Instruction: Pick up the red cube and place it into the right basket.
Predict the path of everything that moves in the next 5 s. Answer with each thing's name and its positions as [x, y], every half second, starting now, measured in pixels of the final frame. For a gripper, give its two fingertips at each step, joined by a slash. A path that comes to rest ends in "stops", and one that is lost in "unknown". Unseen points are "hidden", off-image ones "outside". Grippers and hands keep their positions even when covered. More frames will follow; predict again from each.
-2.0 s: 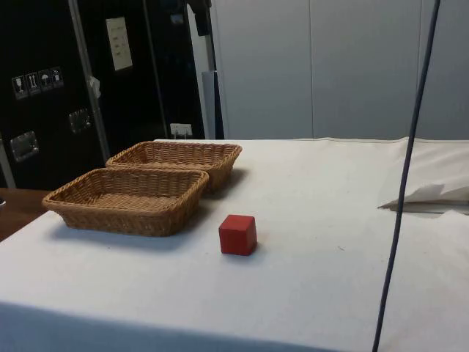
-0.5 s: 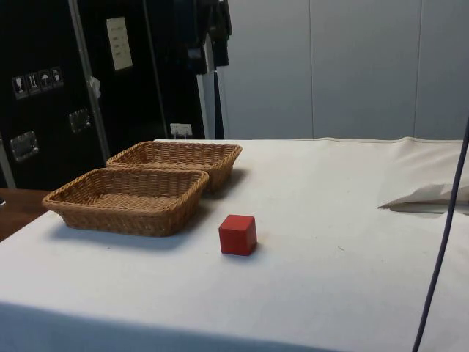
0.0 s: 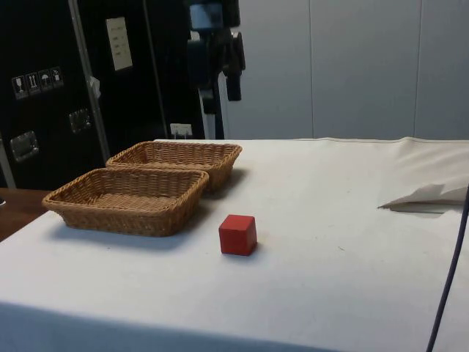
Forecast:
red cube: [237, 235] [237, 235] [237, 235] [237, 235] [237, 235] [237, 235] [237, 235] [237, 234] [237, 233] [236, 232] [235, 222]
black two-finger gripper: [210, 113]/[234, 100] [208, 145]/[234, 129] [206, 178]/[233, 158] [210, 197]/[236, 175] [219, 208]/[241, 185] [221, 224]/[241, 199] [226, 232]/[244, 206] [230, 238]/[246, 212] [229, 242]/[243, 217] [228, 245]/[241, 222] [226, 239]/[238, 216]

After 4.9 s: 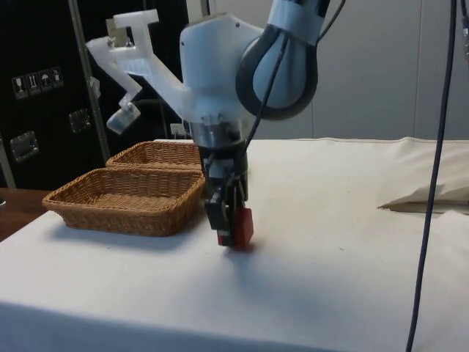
red cube: [235, 228] [232, 199] [229, 172] [225, 142] [215, 121] [204, 111] [194, 104] [192, 103] [190, 110] [187, 122] [185, 139]
black two-finger gripper: [226, 244]/[239, 221] [223, 216]/[236, 193] [219, 189]/[234, 167] [212, 159]/[230, 138] [203, 138]/[221, 119] [194, 128]/[211, 109] [185, 120]/[201, 102] [184, 118]/[198, 101] [182, 124]/[196, 108] [178, 135]/[193, 120] [177, 151]/[191, 136]

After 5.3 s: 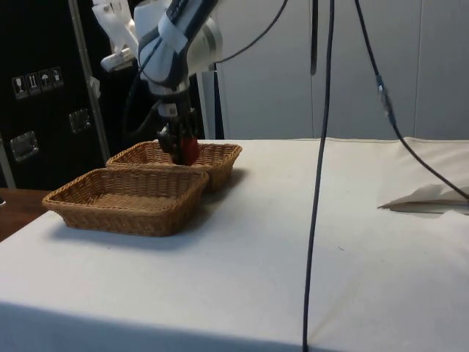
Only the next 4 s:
black two-finger gripper: [177, 163]/[190, 148] [174, 168]/[191, 152] [169, 169]/[192, 150] [167, 160]/[190, 142] [163, 151]/[186, 134] [153, 145]/[178, 127] [146, 139]/[171, 120] [146, 132]/[171, 114] [147, 126]/[171, 107]

